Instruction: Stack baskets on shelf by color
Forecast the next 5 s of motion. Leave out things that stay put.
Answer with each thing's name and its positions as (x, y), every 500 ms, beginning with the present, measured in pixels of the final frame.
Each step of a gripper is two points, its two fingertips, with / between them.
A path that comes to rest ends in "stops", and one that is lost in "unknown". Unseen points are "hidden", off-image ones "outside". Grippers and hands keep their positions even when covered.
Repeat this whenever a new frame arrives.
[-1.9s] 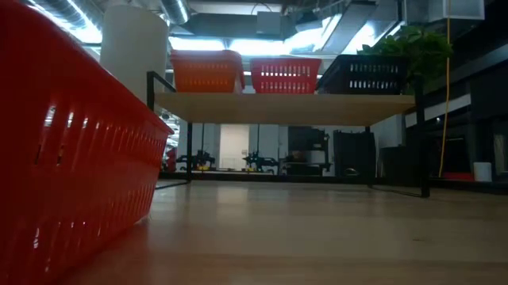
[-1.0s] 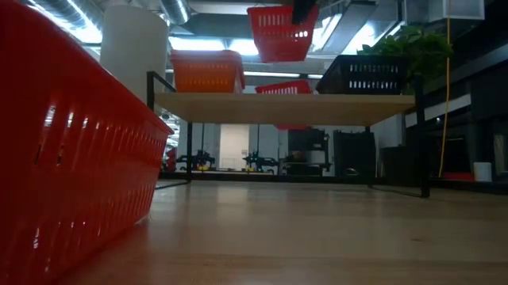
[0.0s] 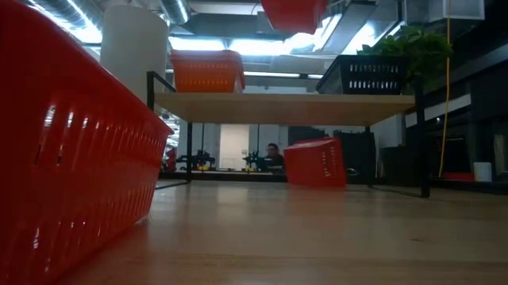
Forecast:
red slotted basket: (294, 7) (289, 59) (284, 74) stops
left gripper: outside outside outside outside outside outside (49, 22)/(61, 19) (59, 41)/(72, 37) (69, 59)/(84, 56) (72, 66)/(87, 62) (71, 65)/(85, 62)
right gripper: outside (298, 50)/(303, 48) (294, 70)/(300, 68) (292, 60)/(299, 57) outside outside (310, 66)/(343, 71) (306, 98)/(334, 101) (302, 130)/(326, 131) (301, 144)/(321, 144) (304, 146)/(316, 145)

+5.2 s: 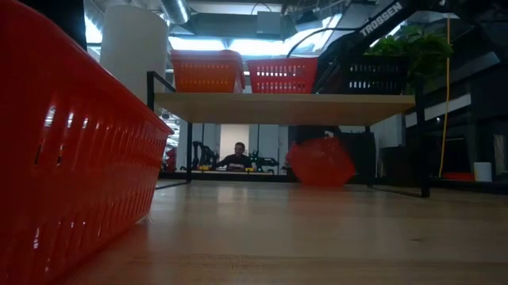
red slotted basket: (320, 162) (315, 148) (292, 82) (283, 46) (281, 37) (280, 39) (279, 58) (279, 70) (279, 70) (283, 70) (290, 70)
left gripper: (71, 65)/(85, 62) (67, 62)/(82, 59) (71, 62)/(86, 59) (74, 63)/(89, 60) (82, 63)/(97, 60) stops
right gripper: (306, 146)/(313, 146) (302, 127)/(309, 127) (282, 56)/(287, 56) (285, 26)/(291, 26) (297, 22)/(302, 20) (302, 25)/(307, 23) (299, 26)/(309, 23) (292, 18)/(307, 15) (292, 35)/(304, 33) (294, 56)/(302, 56) (294, 55)/(302, 55)

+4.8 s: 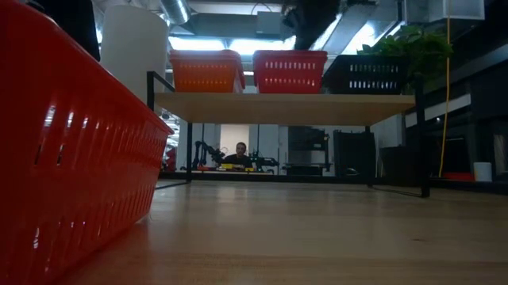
red slotted basket: (63, 150) (63, 150) (135, 149) (232, 148) (329, 146) (329, 146) (329, 146) (407, 165) (464, 179) stops
right gripper: (294, 55)/(302, 55) outside outside outside outside outside outside outside (486, 139)/(502, 139) outside outside

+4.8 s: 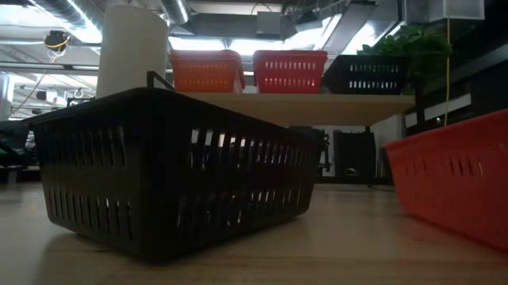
red slotted basket: (464, 180) (464, 180) (464, 180) (464, 180) (464, 180) (464, 180) (464, 180) (464, 180) (465, 179) (468, 156) hidden
right gripper: outside outside outside outside outside (470, 40)/(504, 36) (472, 106)/(505, 102) (481, 139)/(506, 137) (490, 146)/(505, 146) (496, 101)/(505, 100) outside

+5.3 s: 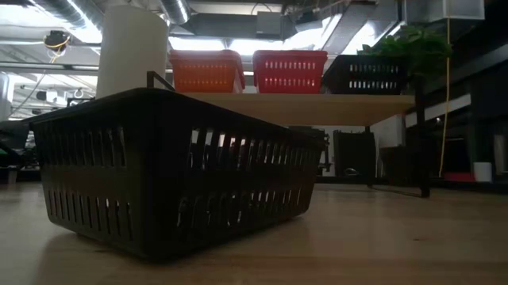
red slotted basket: hidden (293, 2) (292, 21) (293, 33) (294, 43) (295, 54) (295, 54) (295, 54) (295, 54) (295, 54) (296, 62)
left gripper: outside outside outside outside outside outside outside outside (137, 11)/(146, 9) (148, 18)/(156, 15) (150, 19)/(158, 16)
right gripper: outside outside (277, 3)/(283, 2) outside outside outside (261, 17)/(267, 13) outside outside (262, 16)/(267, 19) (259, 30)/(264, 34)

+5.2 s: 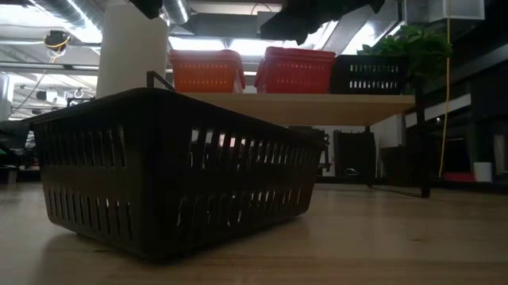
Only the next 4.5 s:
black slotted basket: (175, 172) (175, 172) (175, 172) (175, 172) (175, 172) (175, 172) (283, 176) (398, 184) (425, 185) (444, 183)
left gripper: (150, 19)/(159, 16) (155, 23)/(164, 20) (153, 20)/(161, 17) (142, 7)/(150, 5) (139, 3)/(146, 1) (85, 29)/(96, 27) (146, 132)/(160, 129) (248, 174)/(267, 166) (297, 180)/(319, 174) (325, 147)/(348, 134)
right gripper: (260, 32)/(264, 37) (289, 38)/(294, 41) (299, 46)/(305, 48) (281, 54)/(289, 55) (265, 48)/(271, 51) outside outside outside outside outside

